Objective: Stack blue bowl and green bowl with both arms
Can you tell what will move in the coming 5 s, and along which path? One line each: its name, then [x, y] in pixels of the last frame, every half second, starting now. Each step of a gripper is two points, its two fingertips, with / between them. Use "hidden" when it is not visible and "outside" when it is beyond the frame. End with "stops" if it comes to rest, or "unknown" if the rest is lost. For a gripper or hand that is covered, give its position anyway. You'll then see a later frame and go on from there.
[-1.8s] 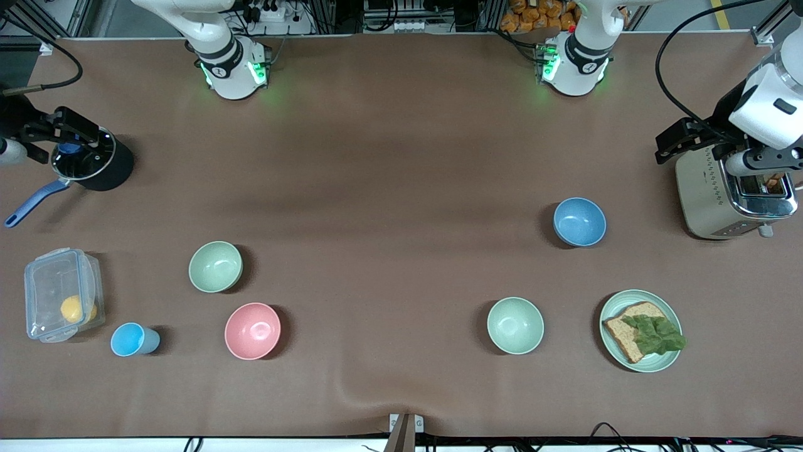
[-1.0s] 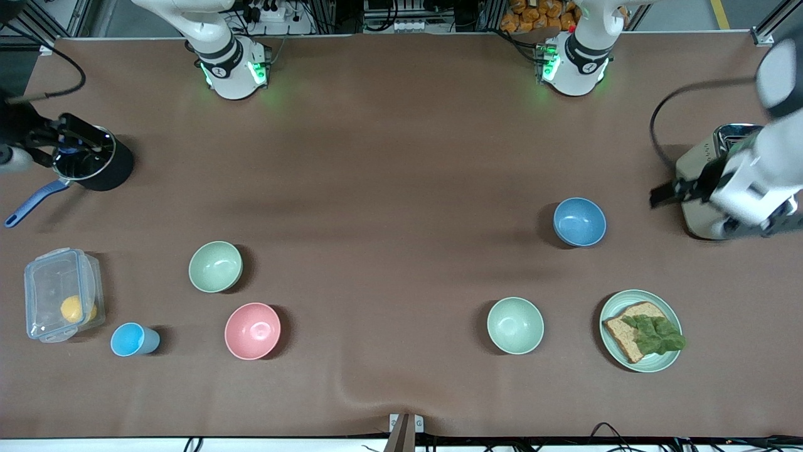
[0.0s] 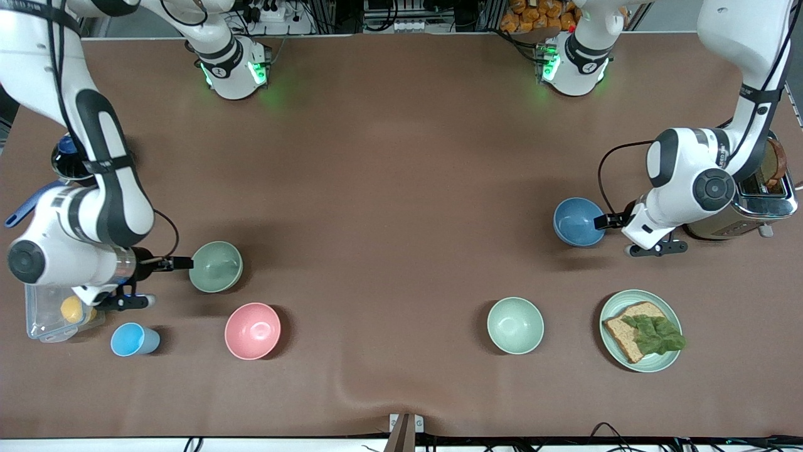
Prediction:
green bowl: [216, 266] [216, 266] [215, 264] [241, 259] [305, 252] [369, 245] [378, 243] [387, 241] stops
blue bowl: [580, 222] [580, 222] [581, 222] [580, 222] [574, 222] [568, 221] [527, 218] [486, 215] [454, 215] [425, 220] [399, 230]
robot's left gripper: [600, 227]/[633, 224] [596, 225]/[622, 222] [599, 225]/[615, 223] [605, 225]/[607, 224] [608, 229]/[609, 228] [593, 222]/[595, 222] [564, 219]/[566, 218] [507, 209]/[509, 209] [478, 210]/[480, 209] [448, 214]/[450, 213] [423, 224]/[425, 223]
robot's right gripper: [158, 267]/[190, 265] [181, 270]/[201, 269] [193, 270]/[194, 270] [200, 257]/[202, 257] [290, 245]/[291, 245] [346, 239]/[348, 240] [366, 233]/[367, 233] [369, 231]/[375, 233] [340, 232]/[365, 247] [352, 237]/[370, 263] [348, 238]/[363, 266]

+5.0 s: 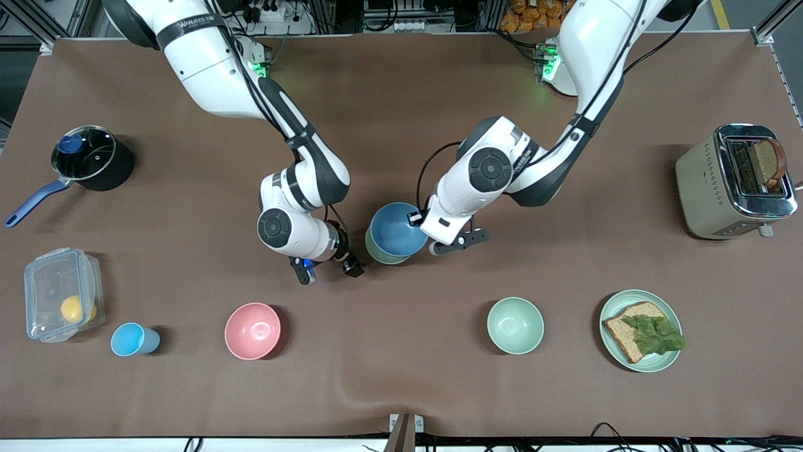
robot's left gripper: [423, 224]/[425, 223] [416, 228]/[418, 227] [412, 232]/[414, 231] [411, 231]/[412, 230] [410, 234]/[419, 232] [401, 243]/[432, 235] [496, 242]/[533, 225] [611, 207]/[659, 196] [658, 182]/[711, 177] [656, 167]/[710, 166] [656, 165]/[710, 163]
robot's right gripper: [348, 238]/[363, 266] [346, 241]/[359, 269] [347, 242]/[359, 270] [347, 242]/[359, 270] [347, 241]/[360, 270] [348, 242]/[360, 270] [346, 246]/[359, 275] [334, 246]/[350, 274] [309, 251]/[329, 277] [211, 243]/[244, 258] [124, 202]/[169, 203]

